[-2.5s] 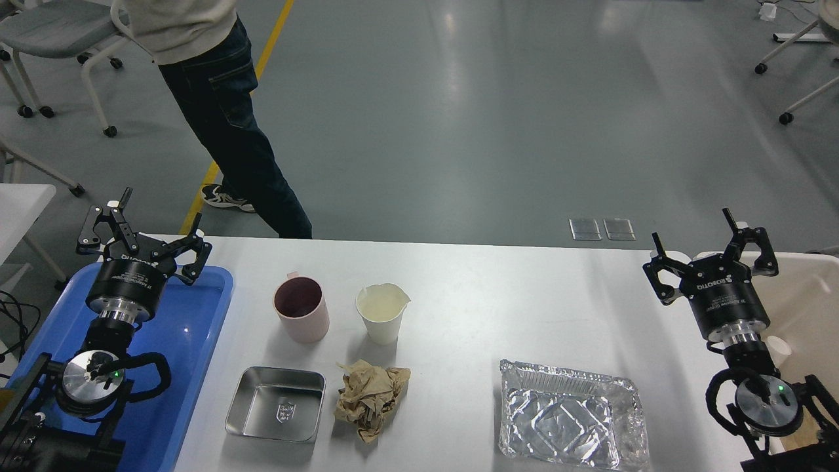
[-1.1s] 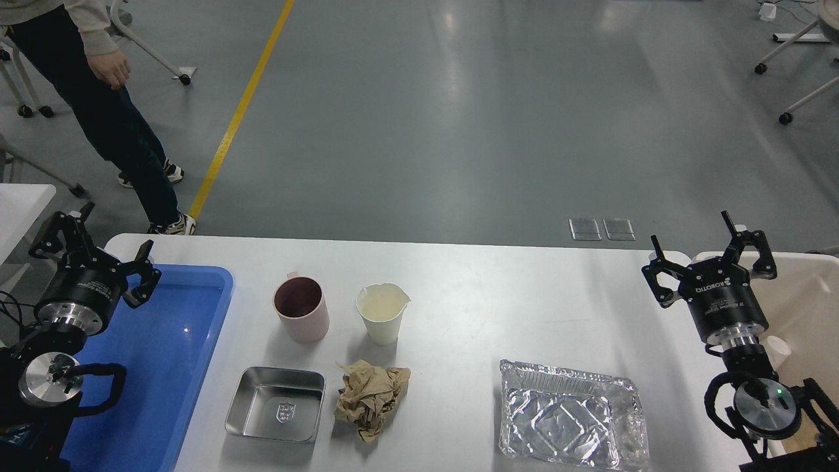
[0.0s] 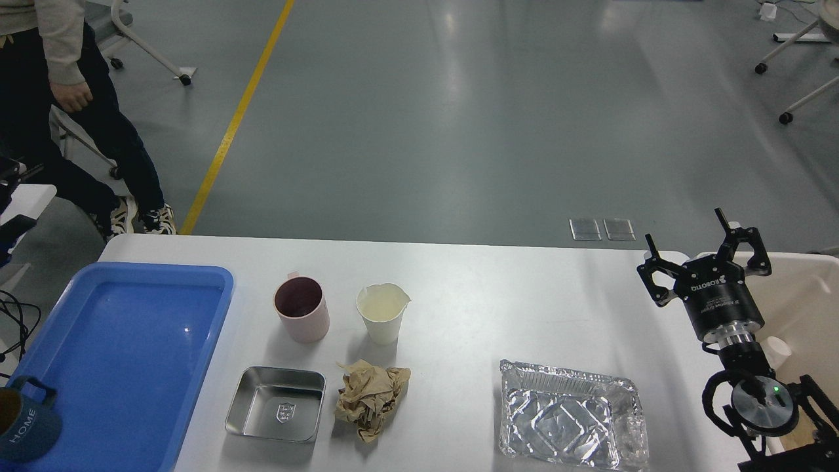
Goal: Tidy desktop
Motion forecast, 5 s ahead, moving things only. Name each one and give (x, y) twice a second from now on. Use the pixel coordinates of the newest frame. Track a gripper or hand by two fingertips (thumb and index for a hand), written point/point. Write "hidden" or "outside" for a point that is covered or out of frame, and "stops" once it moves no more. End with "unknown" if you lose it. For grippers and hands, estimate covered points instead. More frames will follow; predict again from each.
pink mug: (302, 308) (302, 308) (302, 308) (302, 308) (302, 308) (302, 308) (316, 307) (306, 290) (173, 260) (83, 276) (78, 347)
human hand: (90, 96)/(81, 109) (54, 117)/(45, 128) outside (29, 174)/(21, 184) (30, 163)/(22, 172) (34, 156)/(27, 167) (39, 163)/(33, 175) (32, 175)/(27, 186) (38, 174)/(32, 185) outside outside
robot's left gripper: (25, 156)/(16, 210) (6, 140)/outside (155, 186)/(133, 227) (285, 254)/(251, 278) (282, 286)/(253, 302) (283, 299)/(270, 305) (290, 304)/(290, 304) (275, 282)/(275, 282) (135, 250)/(134, 250) (35, 273)/(32, 274) (31, 354)/(28, 355)

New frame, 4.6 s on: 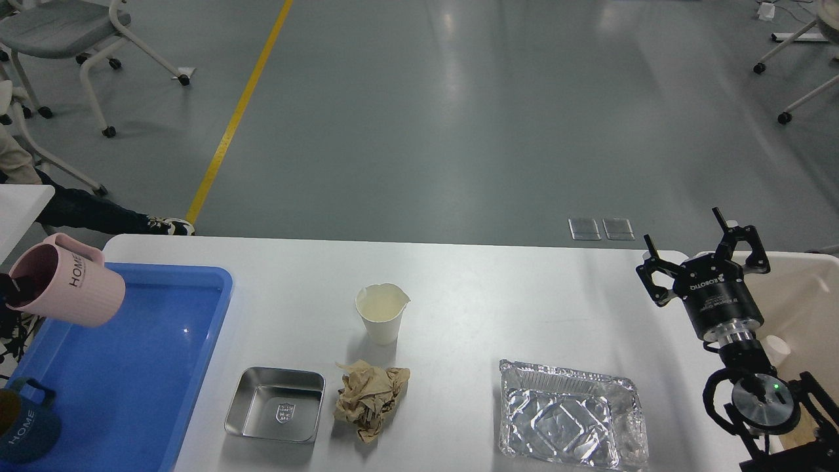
pink mug: (68, 282) (84, 359) (109, 411) stops
robot's left gripper: (27, 284)/(25, 285) (39, 367)/(36, 368) (72, 407)/(69, 408) (98, 397)/(49, 416) (56, 327)/(0, 348) (76, 202)/(26, 221) (83, 228)/(33, 247) (221, 317)/(177, 326) (254, 366)/(211, 367) (262, 393)/(231, 389) (249, 402)/(245, 401)
robot's right gripper: (710, 204)/(649, 228) (710, 203)/(648, 228) (707, 202)/(646, 226) (706, 196)/(644, 221) (707, 195)/(645, 220) (696, 193)/(636, 220) stops

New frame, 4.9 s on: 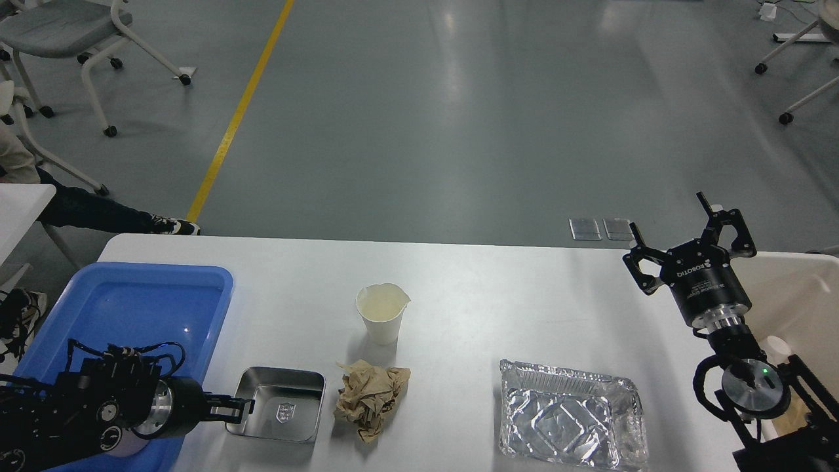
small steel tray: (275, 404) (276, 408) (254, 346) (123, 282) (100, 281) (100, 308) (133, 314) (145, 318) (156, 321) stops
robot's left gripper: (248, 401)/(244, 400) (247, 402)/(247, 402) (222, 336)/(221, 336) (83, 282)/(82, 282) (59, 288)/(58, 288) (59, 320)/(57, 320) (99, 326)/(97, 327) (131, 321)/(83, 336) (73, 253)/(38, 292) (3, 159)/(4, 212) (99, 156)/(136, 207)

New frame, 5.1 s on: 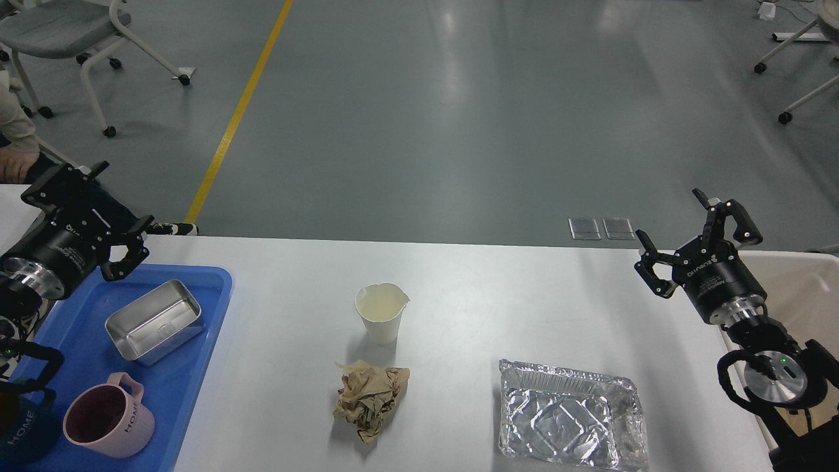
robot's left gripper: (111, 168)/(151, 216) (156, 207)/(209, 238) (149, 194)/(204, 225) (163, 202)/(217, 231) (167, 210)/(220, 239) (177, 216)/(229, 245) (179, 227)/(230, 255) (192, 234)/(242, 262) (192, 237)/(242, 266) stops
robot's right gripper: (691, 185)/(640, 223) (688, 176)/(658, 223) (682, 197)/(687, 238) (734, 225)/(774, 248) (777, 286)/(838, 287) (790, 343)/outside (676, 402)/(723, 411) (634, 408)/(677, 416) (611, 413)/(653, 420) (602, 424)/(645, 428) (604, 427)/(604, 427)

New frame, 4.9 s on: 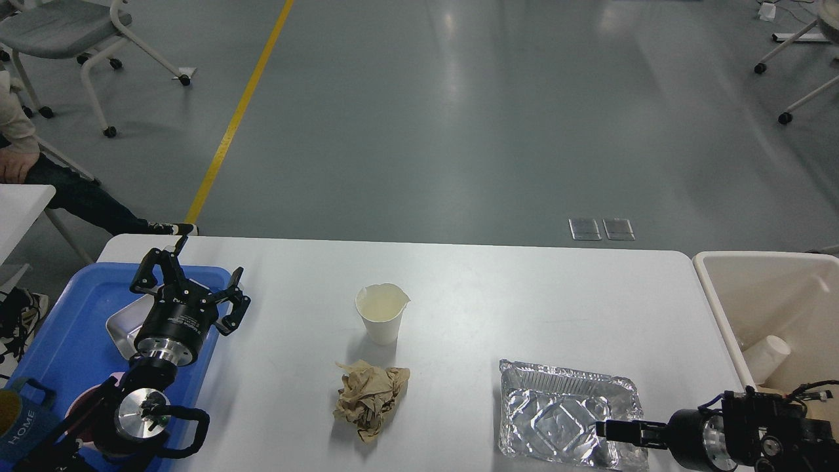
aluminium foil tray: (572, 416) (577, 415) (583, 415) (628, 389) (658, 331) (553, 318) (472, 304) (459, 303) stops
robot's left gripper: (189, 238)/(239, 267) (191, 240)/(241, 269) (195, 241)/(244, 269) (206, 246)/(253, 275) (204, 258)/(250, 288) (202, 239)/(249, 271) (213, 246)/(257, 280) (200, 242)/(238, 280) (100, 226)/(123, 275) outside (0, 222)/outside
robot's right gripper: (600, 426)/(612, 427) (594, 429)/(594, 429) (600, 418)/(600, 418) (667, 398)/(667, 398) (681, 335)/(681, 335) (583, 313)/(583, 313) (513, 299)/(513, 299) (501, 297)/(501, 297) stops

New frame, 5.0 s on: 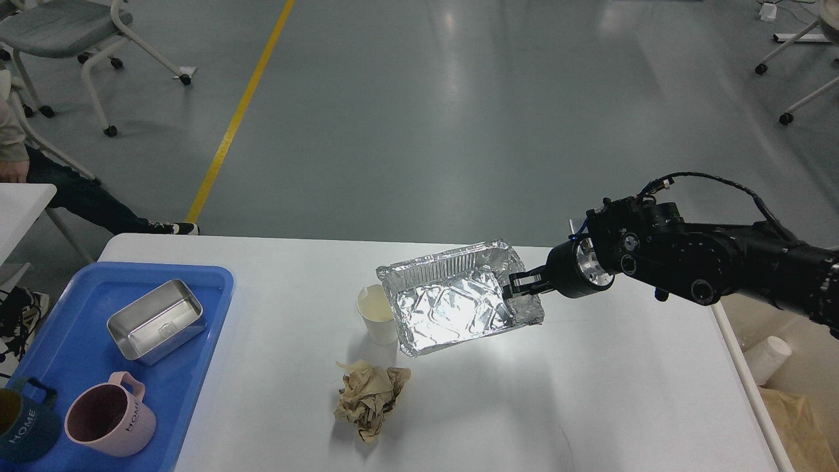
aluminium foil tray: (459, 298) (456, 296) (457, 295) (459, 294) (460, 293) (460, 293) (458, 295) (456, 297) (456, 301) (454, 301) (439, 307)
white paper cup: (383, 312) (383, 312) (383, 312) (383, 312) (383, 312) (376, 311) (339, 305) (303, 299) (220, 263) (204, 194) (315, 194)
robot's left gripper: outside (174, 252)/(141, 286) (305, 278)/(271, 302) (351, 287)/(317, 309) (378, 298)/(342, 318) (363, 314)/(359, 315) (369, 316)/(369, 316) (314, 306)/(314, 306) (188, 283)/(188, 283) (196, 197)/(196, 197) (315, 199)/(315, 199)
robot's right gripper: (502, 292)/(502, 292) (499, 290)/(499, 290) (502, 289)/(502, 289) (500, 290)/(500, 290) (500, 290)/(500, 290) (503, 288)/(503, 288) (500, 289)/(500, 289) (500, 291)/(500, 291) (499, 296)/(499, 296) (498, 296)/(498, 296) (482, 301)/(482, 301)

